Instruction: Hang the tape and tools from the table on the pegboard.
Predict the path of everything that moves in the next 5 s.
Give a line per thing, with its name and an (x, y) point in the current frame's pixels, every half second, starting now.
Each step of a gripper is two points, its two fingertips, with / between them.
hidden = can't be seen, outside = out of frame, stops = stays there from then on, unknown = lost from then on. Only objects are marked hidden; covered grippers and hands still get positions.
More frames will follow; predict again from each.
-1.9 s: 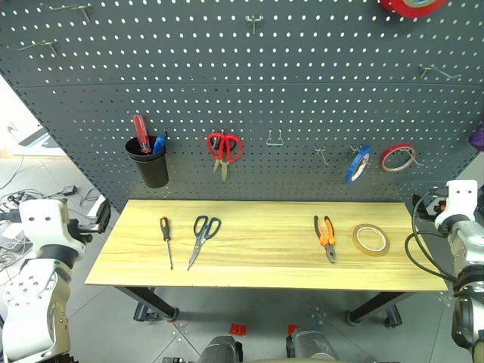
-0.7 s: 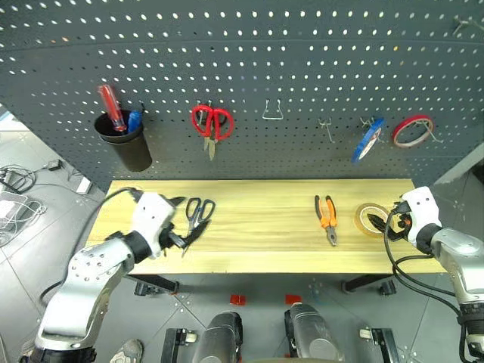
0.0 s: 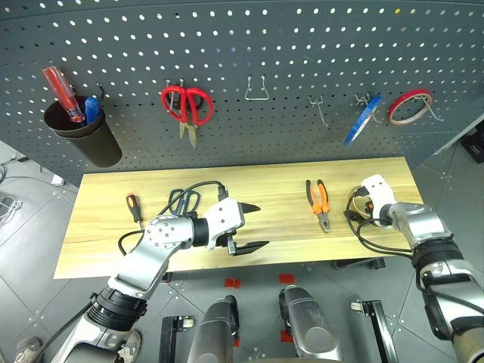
yellow tape roll: (365, 203) (360, 196) (348, 168) (325, 137) (309, 124) (299, 120) (288, 121) (287, 120) (299, 123) (306, 123) (310, 123)
orange and black pliers: (319, 205) (316, 202) (314, 200) (313, 199) (309, 198) (304, 196) (300, 196) (272, 171) (232, 64) (225, 41) (228, 42)
blue-handled scissors: (180, 214) (179, 214) (177, 214) (176, 214) (174, 215) (171, 218) (166, 223) (164, 224) (169, 220) (173, 217) (176, 214)
black and orange screwdriver: (138, 219) (137, 219) (135, 219) (133, 219) (131, 222) (127, 225) (123, 231) (121, 232) (126, 229) hidden hidden
left gripper: (261, 209)/(269, 242) (269, 207)/(277, 241) (244, 194)/(261, 222) (233, 181)/(254, 208) (213, 190)/(230, 217) (202, 199)/(216, 227) (204, 199)/(219, 226) (188, 196)/(210, 218) (181, 160)/(211, 179) (184, 143)/(216, 161) (188, 133)/(221, 150)
right gripper: (344, 213)/(368, 200) (346, 205)/(357, 201) (327, 187)/(336, 180) (306, 158)/(313, 152) (297, 176)/(320, 170) (295, 198)/(322, 194) (294, 200)/(309, 198) (268, 182)/(280, 178) (225, 81)/(243, 75) (218, 59)/(238, 51) (221, 61)/(241, 52)

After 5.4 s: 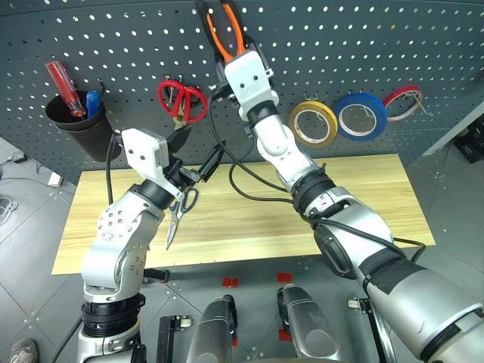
orange and black pliers: (230, 44) (239, 57) (248, 65) (256, 71) (258, 71) (256, 71) (257, 71) (259, 70) (257, 70) (256, 67) (261, 62)
blue-handled scissors: (179, 213) (180, 213) (180, 213) (181, 212) (181, 211) (177, 208) (186, 187) (197, 154) (188, 117) (183, 109) (186, 107)
left gripper: (191, 126)/(225, 141) (188, 142)/(223, 153) (181, 162)/(219, 167) (173, 189)/(211, 188) (163, 214)/(193, 213) (168, 219)/(179, 218) (178, 201)/(186, 202) (188, 171)/(196, 175) (180, 139)/(188, 142) (123, 195)/(164, 194) (88, 199)/(121, 197)
right gripper: (223, 64)/(244, 53) (227, 98)/(253, 87) (229, 132)/(258, 120) (225, 181)/(251, 163) (212, 218)/(231, 190) (210, 215)/(229, 184) (225, 215)/(241, 177) (237, 211)/(253, 165) (231, 187)/(247, 141) (216, 195)/(236, 161) (173, 196)/(200, 163)

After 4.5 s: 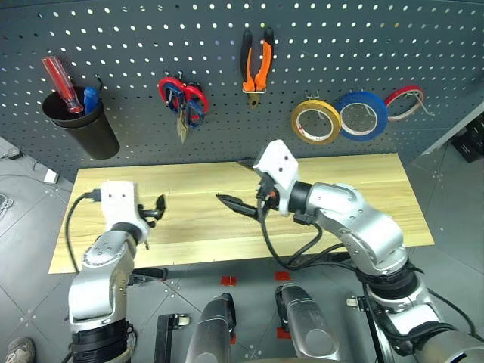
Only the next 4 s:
yellow tape roll: (316, 122) (321, 118) (314, 116) (314, 116) (321, 116) (320, 117) (314, 117) (300, 120) (296, 128)
orange and black pliers: (256, 67) (261, 62) (252, 59) (253, 58) (261, 58) (261, 59) (254, 60) (237, 67) (235, 80)
blue-handled scissors: (183, 109) (186, 107) (177, 106) (177, 105) (186, 105) (185, 105) (179, 107) (167, 113) (168, 122)
black and orange screwdriver: (137, 216) (135, 211) (127, 217) (128, 208) (136, 191) hidden (23, 26) hidden hidden
left gripper: (123, 195)/(164, 194) (88, 199)/(121, 197) (104, 211)/(124, 209) (122, 204)/(133, 204) (81, 110)/(93, 112) (2, 2)/(17, 2) (12, 13)/(27, 11) (3, 43)/(29, 34) (30, 43)/(85, 45)
right gripper: (216, 195)/(236, 161) (173, 196)/(200, 163) (177, 200)/(200, 163) (180, 196)/(198, 154) (177, 162)/(197, 116) (164, 119)/(193, 74) (151, 111)/(185, 65) (150, 111)/(184, 65) (167, 122)/(199, 80)

